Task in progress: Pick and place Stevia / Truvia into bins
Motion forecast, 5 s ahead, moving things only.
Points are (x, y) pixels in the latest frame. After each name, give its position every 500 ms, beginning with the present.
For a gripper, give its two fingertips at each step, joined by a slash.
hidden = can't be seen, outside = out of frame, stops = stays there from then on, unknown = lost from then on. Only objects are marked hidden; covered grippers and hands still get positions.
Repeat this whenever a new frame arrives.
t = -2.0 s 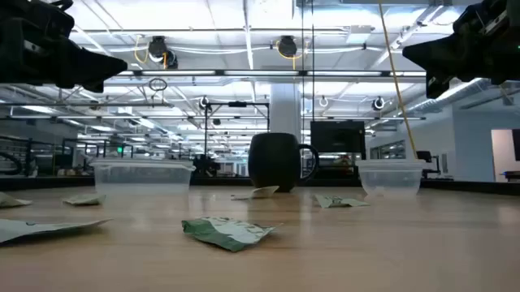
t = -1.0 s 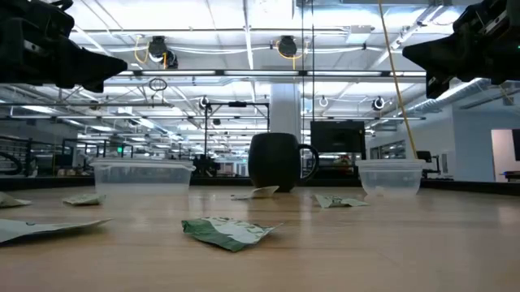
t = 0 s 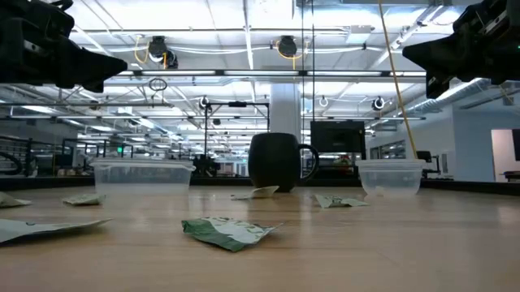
robot's left gripper: (125, 64)/(122, 62) (125, 64)/(122, 62) (125, 64)/(122, 62) (125, 64)/(122, 62) (125, 35)/(123, 32) (124, 11)/(123, 7) outside (175, 12)/(174, 4) (178, 10)/(178, 1) stops
robot's right gripper: (405, 56)/(405, 56) (405, 56)/(405, 56) (405, 52)/(405, 52) (407, 35)/(407, 35) (409, 25)/(408, 26) (399, 3)/(393, 10) (383, 34)/(374, 43) (368, 39)/(360, 44) (375, 60)/(362, 68) (360, 120)/(344, 125) (352, 190)/(336, 189)

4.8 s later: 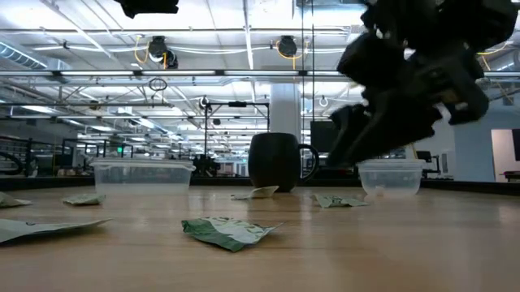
green and white sweetener packet: (340, 201) (330, 199) (325, 191) (318, 157) (358, 114) (388, 165) (392, 182) (391, 187) stops
robot's left gripper: (178, 9)/(178, 1) (178, 9)/(178, 1) (178, 9)/(178, 1) (178, 8)/outside (178, 8)/outside (180, 4)/outside (180, 4)/outside (180, 4)/outside (180, 4)/outside outside outside
robot's right gripper: (344, 158)/(329, 160) (345, 193)/(332, 191) (334, 208)/(329, 206) (316, 155)/(315, 155) (366, 117)/(366, 117) (389, 165)/(390, 165) (391, 168)/(391, 169) (365, 134)/(367, 136) (330, 45)/(326, 52) (273, 77)/(271, 80) (271, 183)/(270, 182)

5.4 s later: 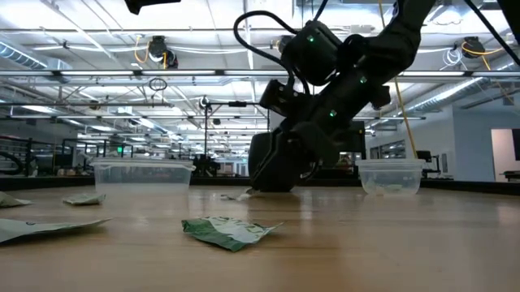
green and white sweetener packet: (244, 195) (245, 194) (244, 194) (240, 191) (236, 183) (232, 183) (250, 155) (332, 110) (383, 109) (400, 157) (392, 173)
robot's left gripper: outside outside outside outside outside (159, 45)/(148, 28) (173, 35)/(161, 17) (172, 35)/(162, 16) (175, 37)/(166, 19) (180, 30)/(172, 11) (180, 30)/(171, 11)
robot's right gripper: (258, 180)/(257, 178) (245, 164)/(243, 162) (250, 174)/(247, 173) (251, 190)/(249, 188) (249, 189)/(249, 188) (248, 189)/(248, 189) (255, 157)/(255, 157) (341, 106)/(341, 106) (393, 119)/(393, 119) (403, 153)/(403, 153) (404, 167)/(404, 167)

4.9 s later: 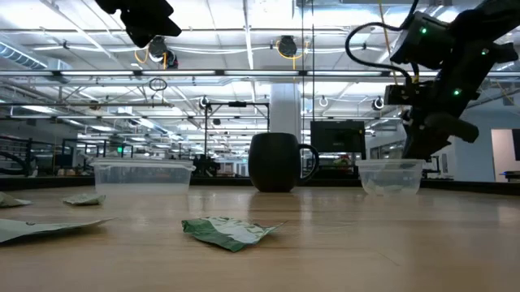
green and white sweetener packet: (392, 172) (388, 177) (390, 186) stops
green and white sweetener packet: (85, 200) (85, 200) (85, 200) (85, 200) (85, 200) (86, 199) (100, 190) (134, 145) (157, 122) (151, 154) (146, 176)
robot's left gripper: (180, 30)/(171, 11) (180, 30)/(171, 11) (158, 62)/(148, 47) (118, 134)/(102, 126) (116, 174)/(98, 175) (108, 199)/(89, 203) (104, 197)/(103, 198) (160, 120)/(159, 121) (165, 124)/(165, 124) (159, 153)/(160, 153) (156, 160)/(157, 160)
robot's right gripper: (404, 165)/(404, 165) (396, 164)/(395, 162) (387, 127)/(385, 125) (351, 31)/(347, 40) (355, 44)/(350, 52) (353, 38)/(348, 46) (352, 34)/(347, 42) (350, 26)/(345, 35) (348, 19)/(344, 29) stops

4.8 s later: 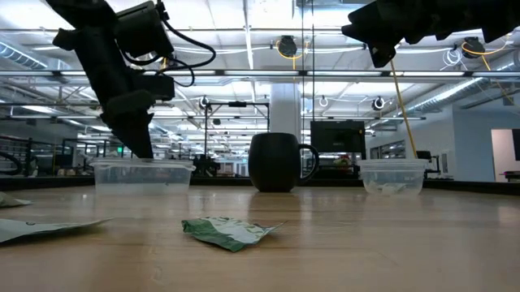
green and white sweetener packet: (146, 168) (146, 187) (148, 188) stops
green and white sweetener packet: (8, 200) (8, 200) (8, 200) (8, 200) (8, 200) (8, 200) (8, 200) (8, 200) (11, 198) (28, 198) (76, 167)
robot's left gripper: (152, 162)/(154, 162) (164, 126)/(163, 122) (62, 59)/(55, 42) (25, 135)/(26, 128) outside/(2, 176) (9, 177)/(19, 174) (2, 191)/(17, 193) outside/(9, 189) outside/(5, 212) (18, 202)/(27, 201) (59, 191)/(61, 191)
robot's right gripper: (349, 21)/(344, 31) (349, 22)/(344, 32) (352, 33)/(347, 43) stops

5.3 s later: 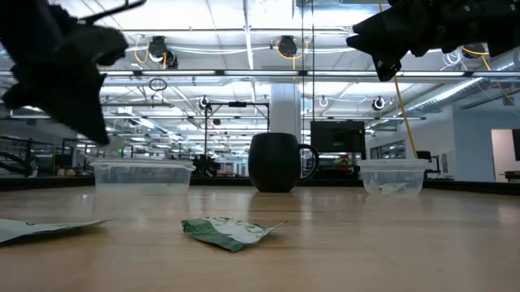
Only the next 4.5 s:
green and white sweetener packet: (109, 144) (128, 123) (130, 148) (130, 170) (130, 178) (129, 181) (127, 185) stops
robot's left gripper: (106, 141)/(107, 141) (130, 122)/(130, 122) (127, 145)/(127, 145) (127, 169)/(128, 169) (129, 168)/(130, 169) (129, 163)/(130, 163) (135, 69)/(135, 67) outside outside outside

